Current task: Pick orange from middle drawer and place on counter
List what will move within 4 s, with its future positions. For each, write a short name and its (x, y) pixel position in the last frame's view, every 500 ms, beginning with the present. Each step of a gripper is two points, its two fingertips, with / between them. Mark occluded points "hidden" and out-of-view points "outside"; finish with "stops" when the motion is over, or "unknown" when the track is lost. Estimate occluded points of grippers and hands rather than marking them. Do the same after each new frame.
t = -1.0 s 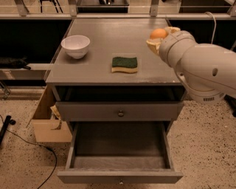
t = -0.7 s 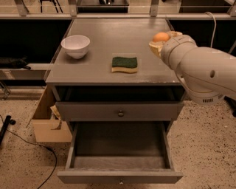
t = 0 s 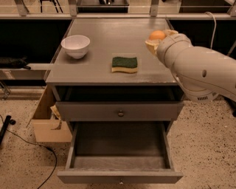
orange: (157, 38) (157, 38) (156, 37) (156, 41) (154, 47) (154, 54) (154, 56) (155, 56) (158, 55)
robot gripper: (147, 43)/(166, 32) (146, 41)/(165, 33) (145, 40)/(164, 34) (146, 44)/(164, 39) (144, 50)/(162, 45) (145, 56)/(162, 52) (145, 59)/(162, 55) (146, 58)/(163, 54) (149, 57)/(166, 54)

